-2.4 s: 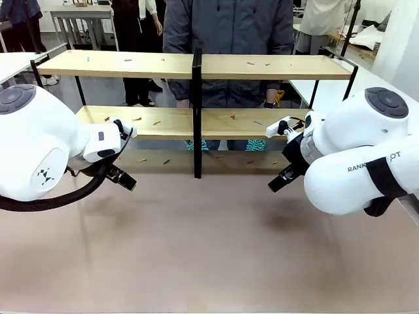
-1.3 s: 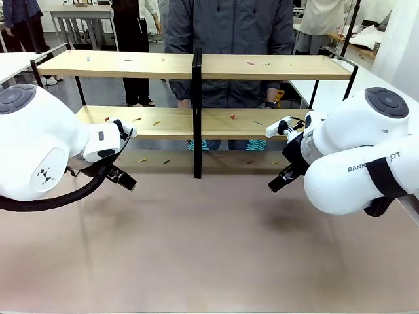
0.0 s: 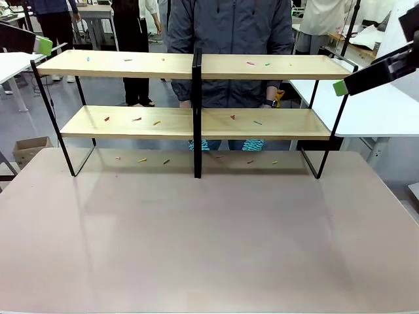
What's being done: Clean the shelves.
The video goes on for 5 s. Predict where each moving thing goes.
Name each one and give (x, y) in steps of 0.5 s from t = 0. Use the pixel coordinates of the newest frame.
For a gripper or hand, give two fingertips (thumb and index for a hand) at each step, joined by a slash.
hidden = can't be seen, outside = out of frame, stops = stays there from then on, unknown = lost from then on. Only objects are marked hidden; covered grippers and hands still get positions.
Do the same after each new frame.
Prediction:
turquoise duster: (253, 142) (226, 98) (234, 9) (249, 6) (263, 2) (278, 3) (282, 10) (280, 22) (277, 21) (274, 21) (271, 23)
hand on the right: (257, 120)/(260, 128) (247, 92)/(248, 102) (240, 5)/(231, 15) (251, 2)/(245, 9) (263, 0)/(259, 3) (263, 9)/(260, 16) (259, 21)/(257, 27) (257, 28)/(254, 33) (254, 27)/(252, 32) outside outside
robot's left gripper: (57, 54)/(18, 35) (57, 54)/(18, 36) (71, 48)/(31, 38) (92, 61)/(53, 54) stops
robot's right gripper: (374, 71)/(334, 87) (367, 81)/(329, 96) (365, 79)/(327, 93) (366, 80)/(328, 93) (366, 81)/(329, 93) (356, 74)/(318, 83) (355, 73)/(313, 72) (337, 74)/(291, 67) (330, 61)/(285, 54) (325, 64)/(279, 59) (322, 67)/(275, 65)

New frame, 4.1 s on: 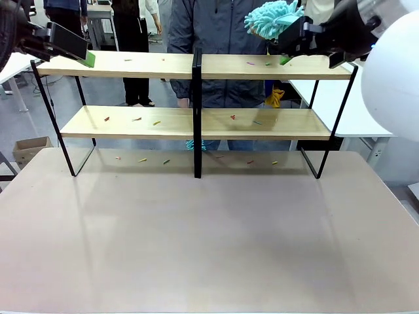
turquoise duster: (276, 20) (273, 22) (270, 23) stops
robot's right gripper: (329, 62)/(283, 56) (323, 64)/(278, 60) (322, 67)/(275, 66) (324, 72)/(276, 72) (324, 75)/(277, 75) (324, 75)/(277, 75) (332, 77)/(291, 61) (343, 79)/(306, 59) (321, 65)/(309, 28) (287, 58)/(277, 21) (282, 39)/(280, 32)

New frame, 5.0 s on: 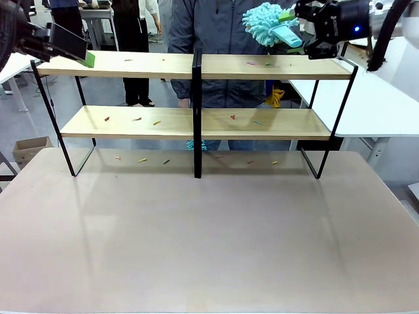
turquoise duster: (272, 25) (303, 28) (334, 31) (365, 35) (390, 38) (390, 42) (390, 46) (390, 50) (390, 54) (390, 59) (390, 63)
turquoise duster: (196, 144) (197, 145) (199, 146) (201, 147) (204, 146) (211, 139) (219, 133) (226, 126) (233, 120) (241, 113) (248, 107)
small red scrap: (233, 117) (233, 117) (233, 117) (233, 117) (234, 117) (238, 118) (243, 118) (247, 119) (251, 120) (256, 120) (260, 121)
hand on the left: (189, 115)/(185, 122) (190, 123)/(186, 129) (192, 130)/(187, 136) (193, 137)/(188, 143) (195, 141)/(191, 147) (204, 132)/(199, 139) (213, 122)/(208, 130) (221, 113)/(216, 122) (230, 104)/(224, 113) (238, 94)/(233, 104) (247, 85)/(241, 96)
hand on the right: outside outside outside outside (272, 138)/(274, 145) (272, 137)/(274, 144) (273, 135)/(275, 142) (274, 134)/(276, 141) (274, 133)/(276, 140) stops
robot's right gripper: (282, 39)/(280, 32) (283, 31)/(283, 31) (284, 40)/(283, 35) (306, 39)/(304, 34) outside outside outside outside outside outside outside

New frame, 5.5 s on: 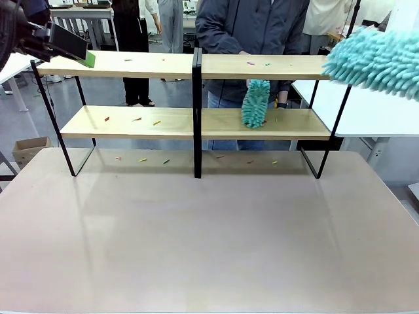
turquoise duster: (390, 67) (386, 79) (383, 92) (380, 105) (377, 117) (374, 130) (371, 143) (368, 155) (333, 190) (320, 190) (299, 178)
turquoise duster: (255, 100) (247, 106) (238, 113) (229, 119) (221, 125) (212, 131) (203, 138) (195, 144) (190, 140) (188, 97) (167, 11)
small red scrap: (264, 122) (270, 130) (276, 138) (282, 146) (288, 154) (294, 162) (300, 170) (306, 179) hidden hidden hidden
small yellow scrap: (276, 120) (284, 129) (292, 138) (300, 147) (308, 156) (317, 165) (325, 174) (333, 183) hidden hidden hidden
hand on the left: (255, 75)/(249, 87) (246, 85)/(240, 95) (237, 94)/(231, 104) (227, 103)/(222, 112) (218, 112)/(213, 120) (209, 122)/(204, 129) (200, 131)/(195, 137) (190, 140)/(186, 145) (186, 130)/(183, 135) (174, 76)/(170, 82) (152, 7)/(148, 15)
hand on the right: (276, 128)/(278, 135) (275, 129)/(277, 136) (274, 130)/(276, 138) (273, 131)/(275, 139) (272, 131)/(274, 140) (271, 132)/(273, 141) (270, 133)/(272, 142) (269, 134)/(271, 143) (266, 139)/(267, 147) (262, 131)/(261, 139) (265, 122)/(266, 130)
robot's right gripper: outside outside outside outside outside outside outside outside (409, 205)/(407, 205) (390, 202)/(388, 203) (341, 187)/(338, 187)

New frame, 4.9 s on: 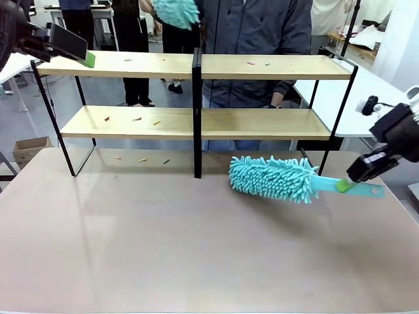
turquoise duster: (302, 181) (284, 167) (269, 163) (257, 164) (244, 166) (248, 168) (264, 172) (278, 175) (285, 176) stops
turquoise duster: (172, 8) (147, 22) (128, 31) (113, 37) (98, 42) (122, 65) (173, 99) (211, 128) (199, 139) hidden hidden
small green scrap: (128, 60) (128, 60) (120, 88) (107, 134) (94, 181) (88, 200) stops
small pale pink scrap: (163, 60) hidden hidden hidden (98, 203) stops
hand on the left: (157, 8)/(153, 16) (134, 4)/(128, 14) (113, 4)/(104, 13) (94, 5)/(82, 12) (74, 7)/(60, 11) (99, 31)/(86, 35) (153, 69)/(145, 75) (196, 103)/(191, 110) (194, 118)/(190, 125) (190, 139)/(186, 145) (186, 143)/(183, 149)
hand on the right: (267, 122)/(268, 130) (258, 123)/(259, 130) (254, 123)/(255, 131) (255, 124)/(256, 132) (256, 124)/(257, 132) (261, 124)/(263, 132) (270, 123)/(271, 131) (275, 125)/(277, 133) (270, 134)/(269, 141) (268, 141)/(267, 148) (267, 142)/(268, 149)
robot's right gripper: (346, 189)/(343, 190) (324, 183)/(321, 183) (292, 176)/(289, 176) (281, 185)/(278, 184) (268, 185)/(265, 185) (261, 183)/(257, 183) (276, 199)/(272, 198) (286, 201)/(283, 200) stops

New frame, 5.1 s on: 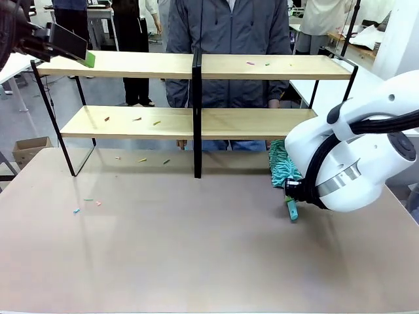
turquoise duster: (284, 175) (283, 175) (300, 170) (319, 165) (324, 165) (321, 164) (318, 163) (324, 165) (328, 170) (343, 173) (358, 176)
turquoise duster: hidden (195, 132) (214, 78) (236, 25) (228, 24) (233, 36) (262, 39) (282, 42) (292, 44) (300, 44) (308, 43)
small magenta scrap: (250, 63) (250, 63) (250, 63) (250, 63) (250, 63) (263, 64) (290, 65) hidden hidden hidden hidden
small red scrap: hidden hidden hidden (308, 182) (308, 182) (308, 182) (308, 182) (308, 182) (309, 184) (310, 196) (311, 207)
small blue scrap: hidden hidden hidden (299, 186) (299, 186) (299, 186) (299, 186) (299, 186) (299, 188) (303, 198) (306, 207)
hand on the left: (186, 143)/(183, 149) (179, 106)/(175, 113) (193, 65)/(189, 71) (213, 26)/(209, 34) (211, 18)/(206, 28) (221, 24)/(214, 34) (246, 30)/(239, 38) (264, 35)/(257, 44) (271, 37)/(264, 45) (277, 38)/(269, 45) (282, 38)/(274, 45)
hand on the right: (267, 142)/(268, 149) (267, 132)/(268, 139) (268, 127)/(269, 134) (270, 124)/(272, 131) (273, 124)/(275, 131) (273, 125)/(275, 132) stops
robot's right gripper: (290, 200)/(287, 199) (292, 199)/(288, 198) (314, 186)/(310, 185) (355, 174)/(351, 173) (354, 174)/(350, 173) (351, 177)/(347, 176) (344, 173)/(340, 172) (348, 181)/(343, 180) (350, 185)/(346, 185) (389, 212)/(383, 211) outside

